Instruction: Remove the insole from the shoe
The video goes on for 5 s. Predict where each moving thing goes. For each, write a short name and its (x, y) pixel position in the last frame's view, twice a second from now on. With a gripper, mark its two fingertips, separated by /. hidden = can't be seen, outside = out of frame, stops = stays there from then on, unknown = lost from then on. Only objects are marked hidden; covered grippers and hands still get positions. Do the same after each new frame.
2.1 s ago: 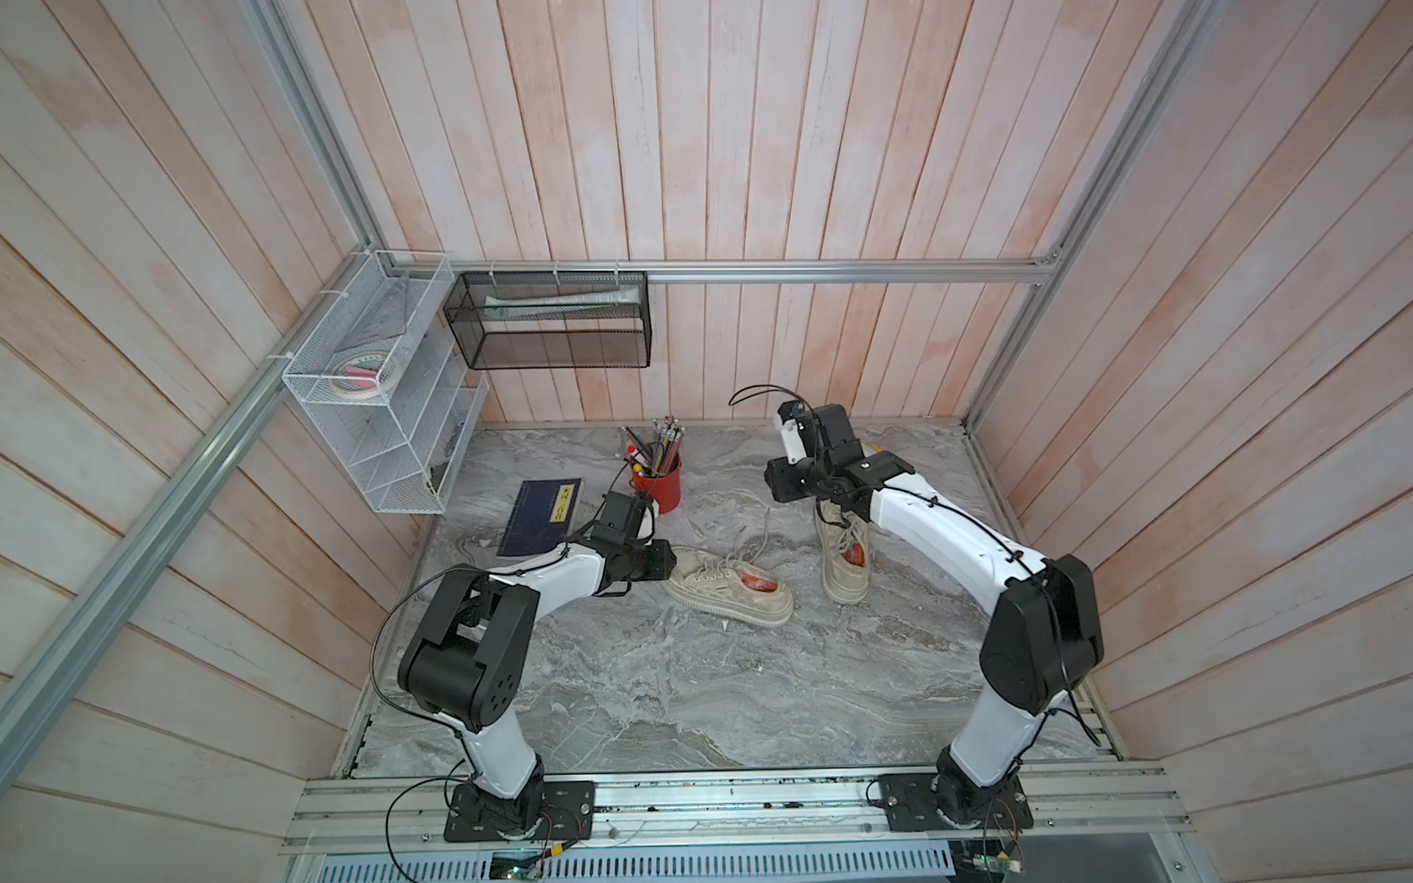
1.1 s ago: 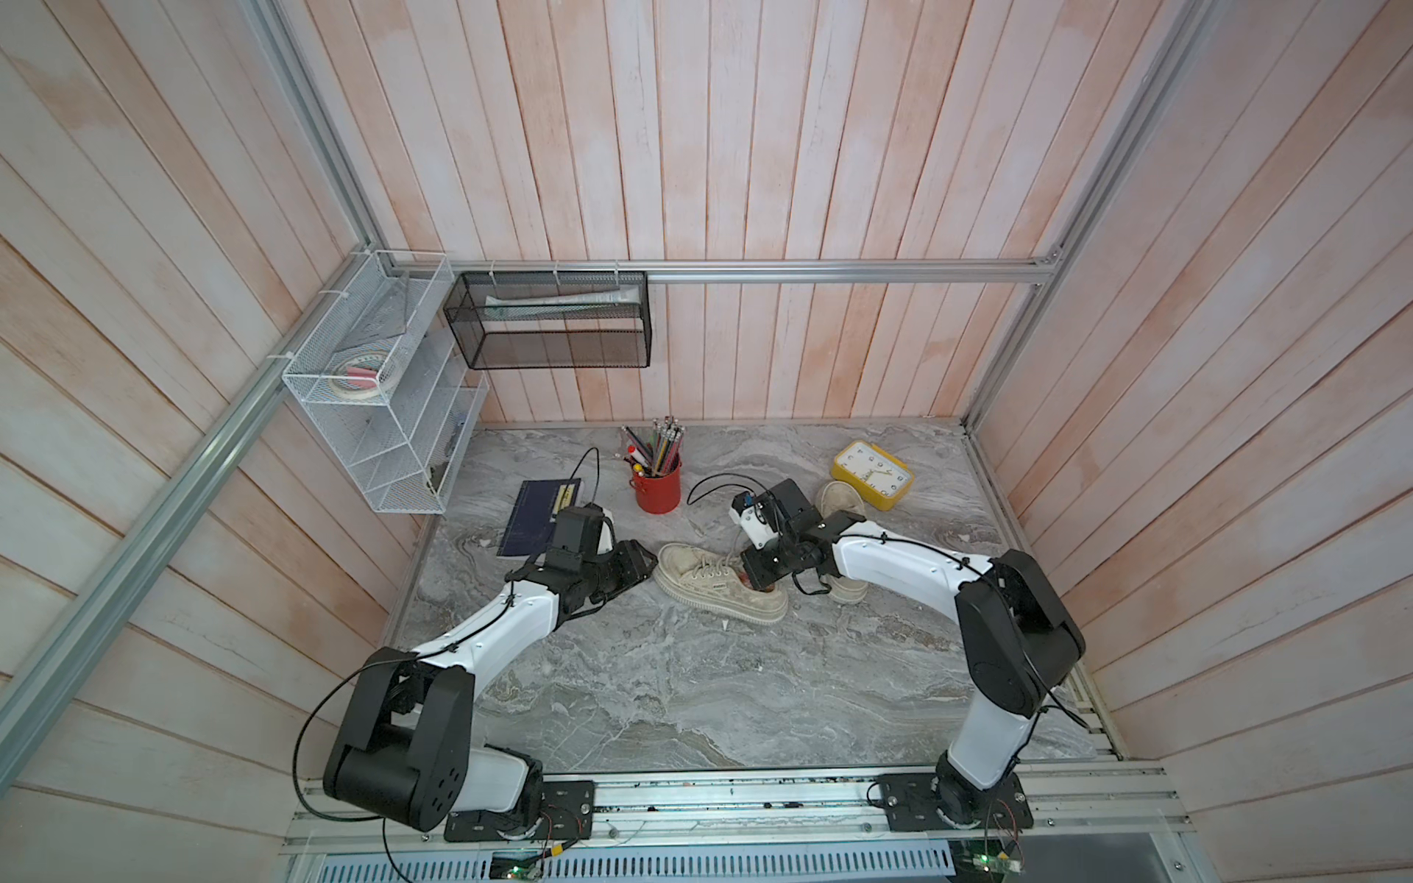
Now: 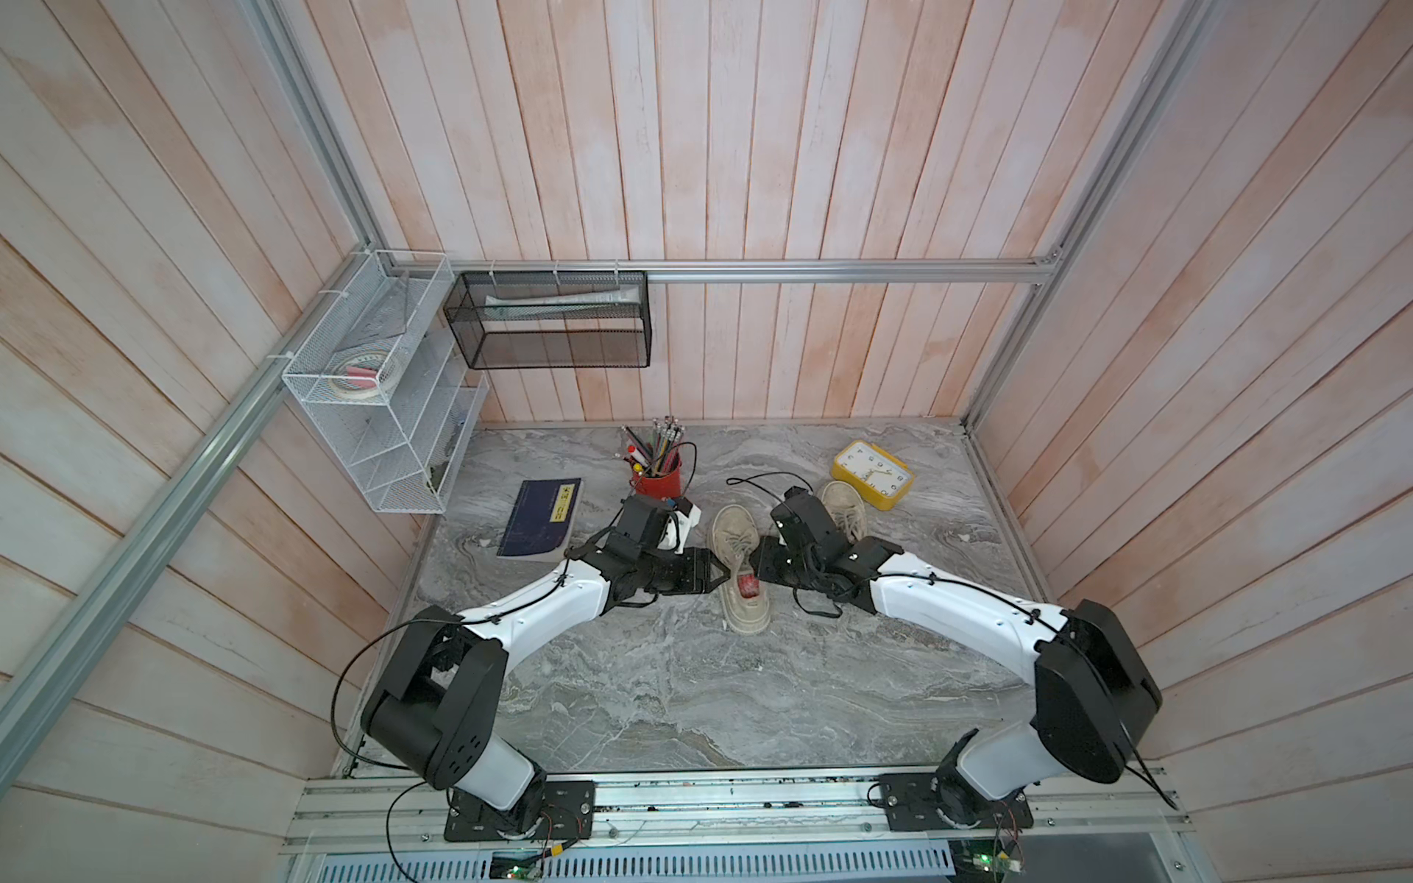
robot's left gripper: (705, 577)/(729, 575) (723, 576)/(743, 577) (731, 577)/(732, 577) (724, 582)/(724, 582) (696, 567)/(706, 565) (669, 582)/(679, 577) (699, 587)/(715, 583) (716, 584)/(728, 581) (721, 587)/(721, 587) (721, 586)/(721, 586) (677, 565)/(689, 561)
robot's right gripper: (751, 558)/(765, 561) (744, 571)/(754, 575) (744, 579)/(749, 582) (730, 583)/(738, 586) (720, 590)/(735, 593) (722, 598)/(733, 598) (730, 596)/(730, 596) (729, 595)/(729, 595) (739, 580)/(739, 580) (728, 580)/(736, 582) (713, 588)/(735, 590)

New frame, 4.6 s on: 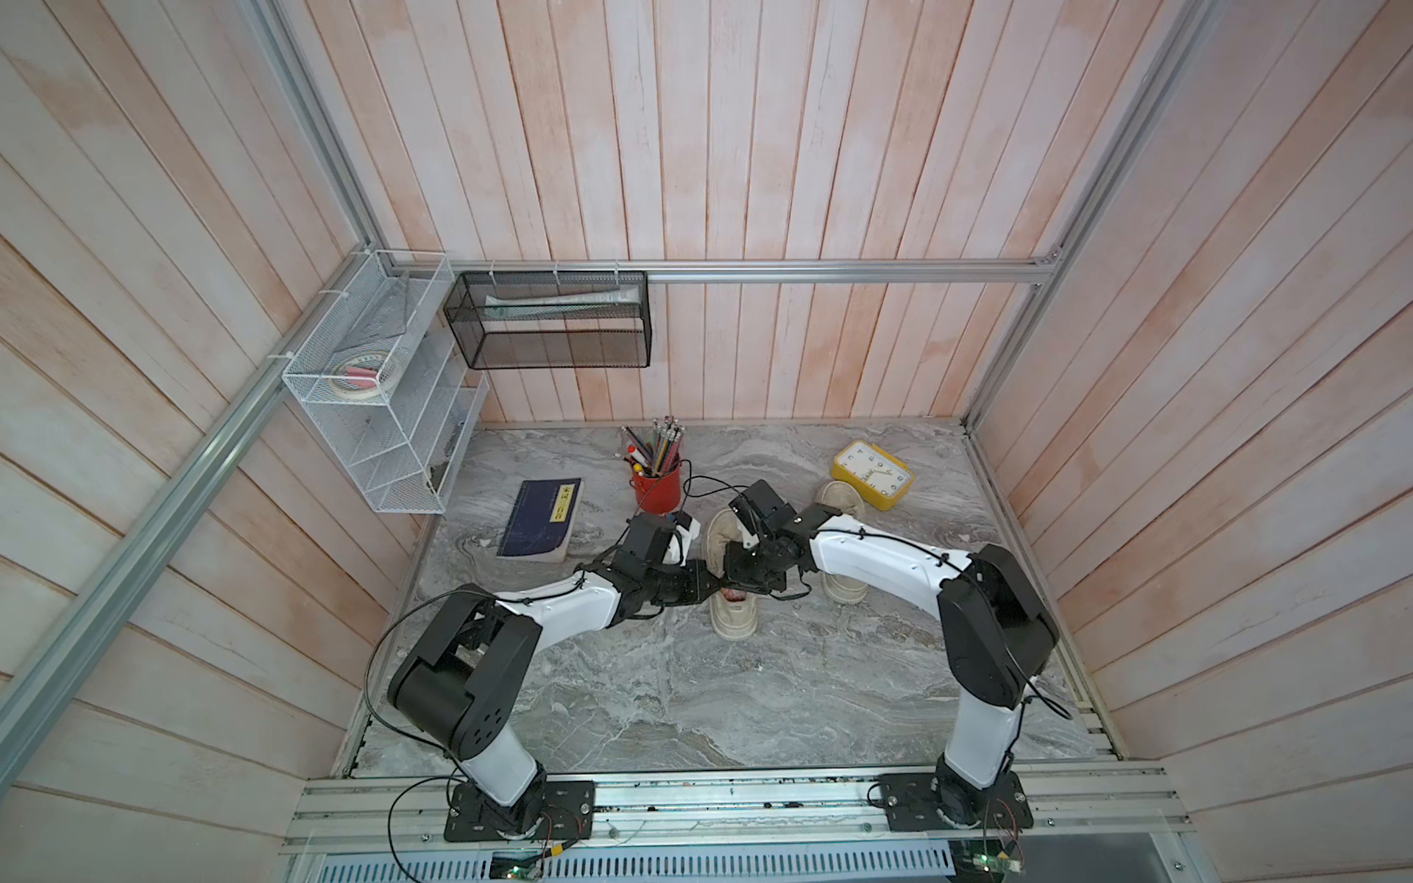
robot's left gripper: (718, 586)/(721, 585) (664, 568)/(675, 564) (654, 574)/(666, 569) (689, 588)/(709, 583) (709, 588)/(723, 585) (713, 583)/(713, 583) (705, 570)/(705, 570) (660, 559)/(704, 576) (683, 584)/(724, 611) (693, 577)/(725, 602) (691, 575)/(722, 600)
robot's right gripper: (722, 583)/(735, 586) (713, 590)/(737, 590) (725, 595)/(738, 593) (732, 591)/(734, 591) (730, 589)/(732, 589) (733, 577)/(735, 578) (732, 570)/(733, 571) (726, 556)/(727, 558) stops

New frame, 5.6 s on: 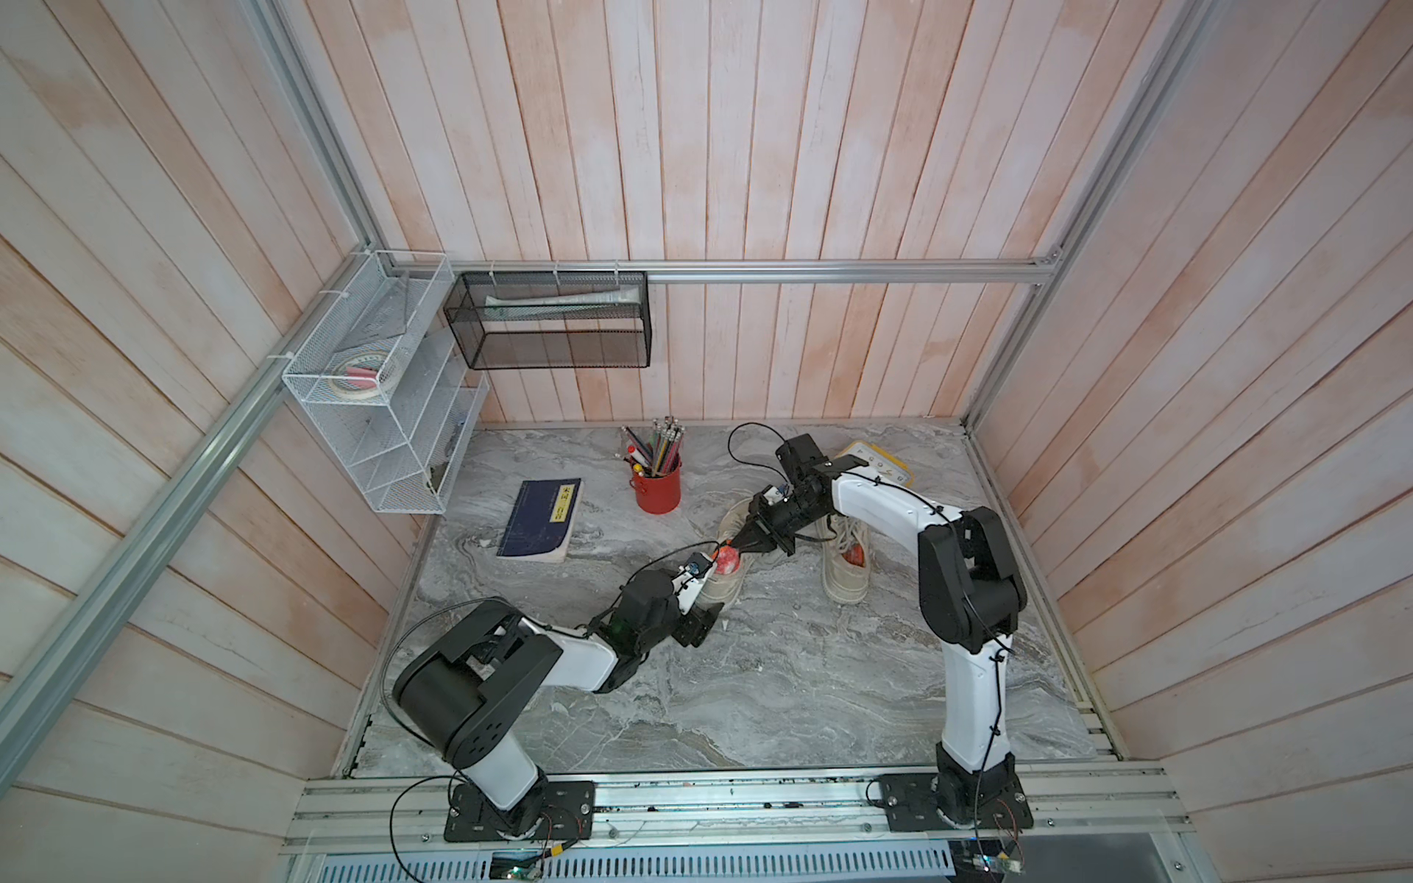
beige sneaker: (726, 556) (726, 554) (726, 554) (726, 554) (726, 555) (726, 556) (723, 554) (719, 551) (718, 544) (733, 530) (749, 514)
red insole: (729, 554) (726, 554) (726, 554) (726, 554) (726, 554) (726, 554) (724, 550) (721, 542) (719, 538) (707, 531) (690, 536)
robot's left gripper: (689, 577)/(721, 605) (684, 543)/(712, 552) (699, 570)/(720, 571) (713, 560)/(720, 559) (716, 559)/(717, 559) (714, 561)/(715, 561) (713, 557)/(714, 557) (711, 539)/(712, 538) (705, 532)/(705, 531) (685, 528)/(685, 527) (665, 527)/(665, 526)
robot's right gripper: (728, 549)/(729, 550) (723, 552)/(724, 553) (722, 553)/(723, 554) (721, 552)/(723, 554) (720, 523)/(735, 538) (737, 544)/(751, 552) (729, 540)/(742, 545) (735, 537)/(737, 538) (733, 535)/(735, 535) (743, 517)/(746, 518) (751, 501)/(766, 500)

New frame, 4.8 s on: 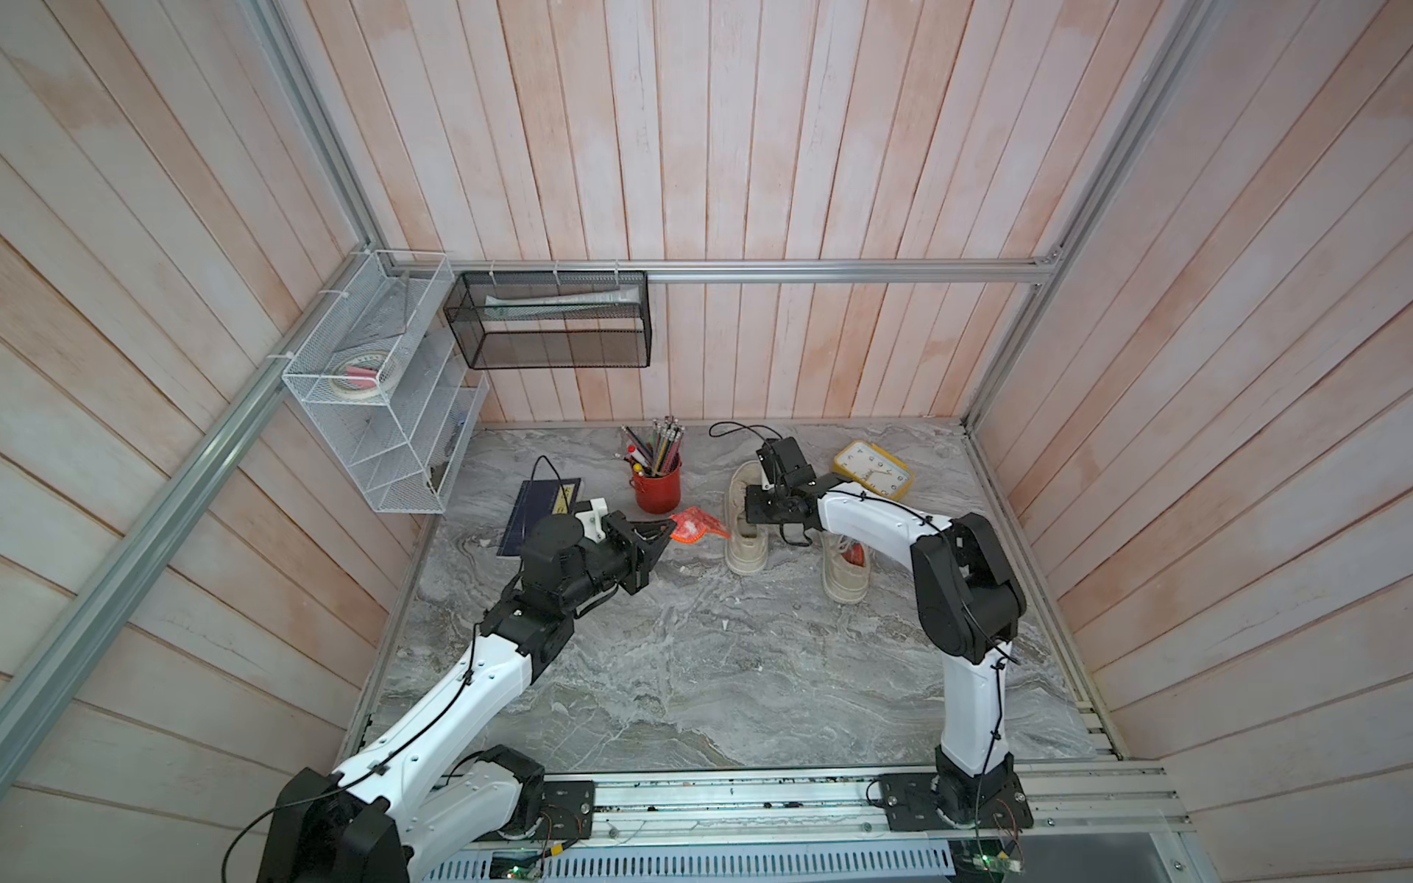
red insole: (698, 525) (680, 547) (659, 567) (650, 593) (645, 623) (645, 623) (645, 623) (638, 627) (629, 634) stops
robot's left gripper: (673, 525)/(673, 524) (664, 531)/(664, 530) (638, 550)/(638, 549) (614, 687)/(621, 638) (594, 594)/(634, 556) (627, 599)/(678, 599) (631, 574)/(678, 580) (625, 582)/(663, 585) (622, 559)/(667, 561) (703, 532)/(741, 535) (717, 542)/(753, 552)
robot's right gripper: (753, 507)/(756, 507) (750, 499)/(777, 497) (777, 510)/(806, 509) (779, 517)/(808, 518) (796, 517)/(825, 521) (814, 523)/(843, 529) (823, 524)/(852, 533) (824, 528)/(853, 537) (840, 532)/(866, 539) (858, 552)/(871, 555) (843, 561)/(844, 561)

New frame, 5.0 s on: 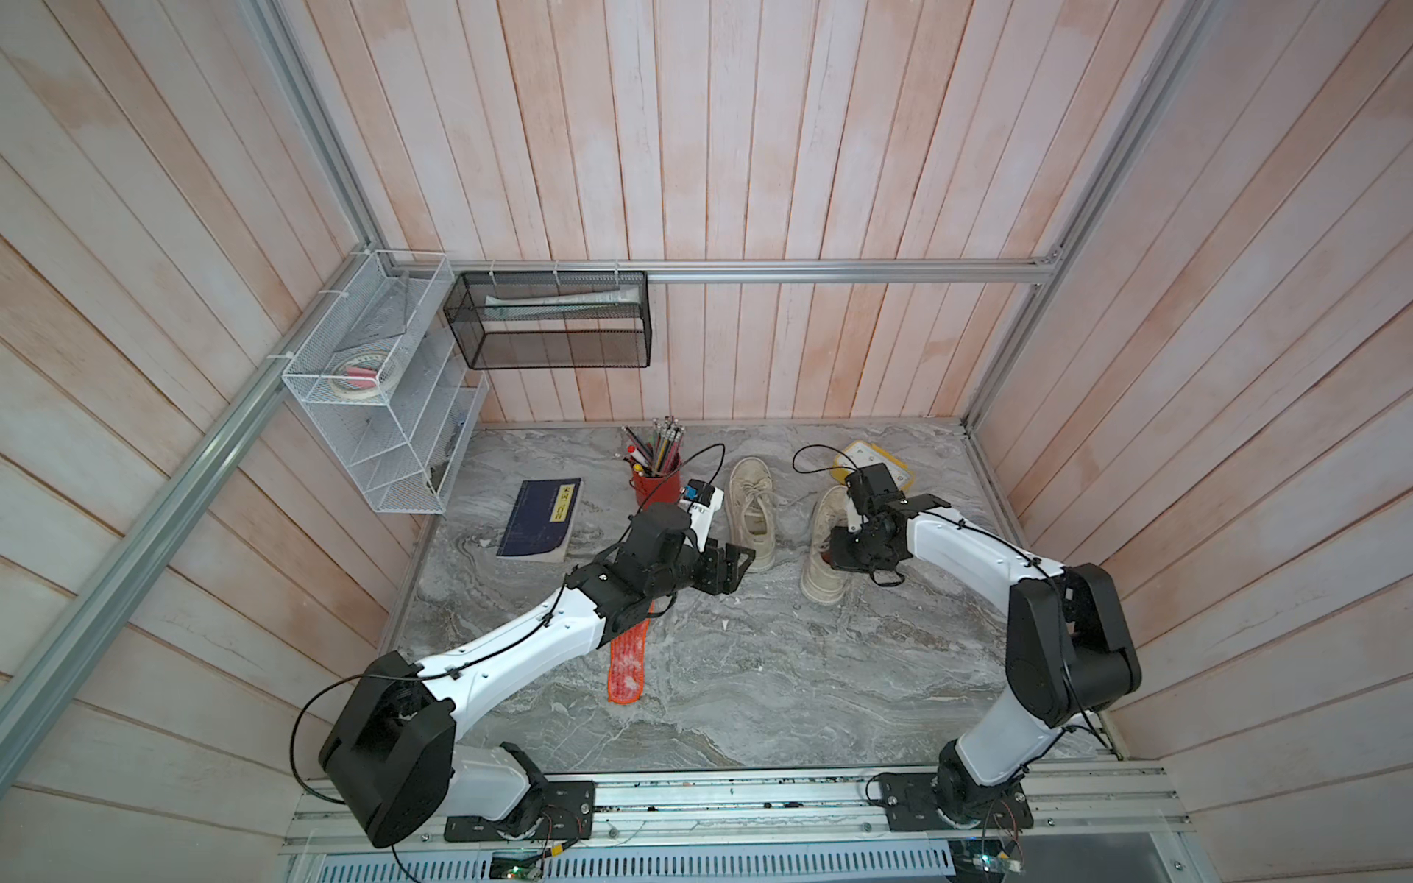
beige sneaker: (830, 545) (821, 567) (819, 572) (819, 572) (819, 572) (815, 570) (801, 563) stops
robot's left gripper: (718, 544)/(753, 555) (754, 561)/(778, 591) (817, 571)/(830, 598) (820, 573)/(830, 595) (818, 576)/(820, 579) (801, 548)/(802, 549) (807, 550)/(807, 550) (804, 551)/(804, 551) (798, 549)/(804, 552) (768, 558)/(792, 571) (770, 574)/(792, 585)
robot's right gripper: (841, 563)/(841, 563) (836, 591)/(843, 591) (880, 554)/(900, 563) (891, 555)/(910, 566) (891, 556)/(909, 567) (860, 559)/(873, 567) (826, 556)/(837, 571) (809, 548)/(816, 564) (808, 550)/(808, 551) (815, 537)/(815, 538) (822, 500)/(822, 500)

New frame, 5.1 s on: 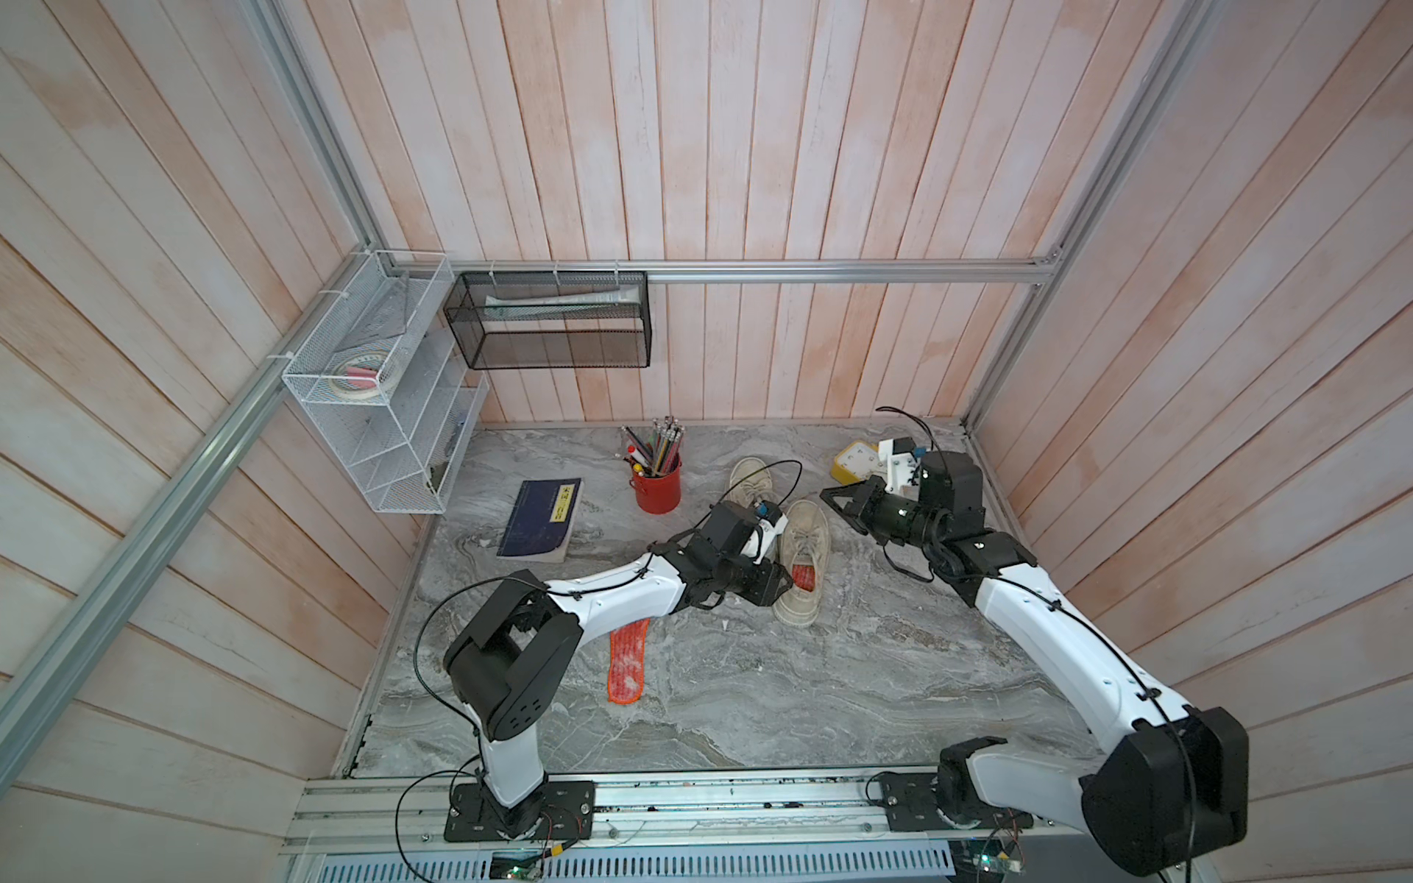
robot's left gripper: (770, 573)/(792, 584) (767, 573)/(789, 583) (772, 569)/(793, 577) (737, 548)/(761, 553) (722, 547)/(746, 549) (721, 543)/(744, 545) (741, 560)/(764, 564) (768, 566)/(789, 572) (774, 565)/(796, 571) (786, 565)/(801, 570) (792, 568)/(799, 570)
robot's right gripper: (822, 494)/(823, 494) (810, 463)/(810, 464) (802, 478)/(802, 478) (828, 465)/(855, 474) (792, 549)/(815, 551) (806, 558)/(806, 558) (813, 533)/(813, 533) (827, 480)/(828, 480) (808, 464)/(808, 464) (810, 477)/(839, 482) (812, 579)/(837, 583)

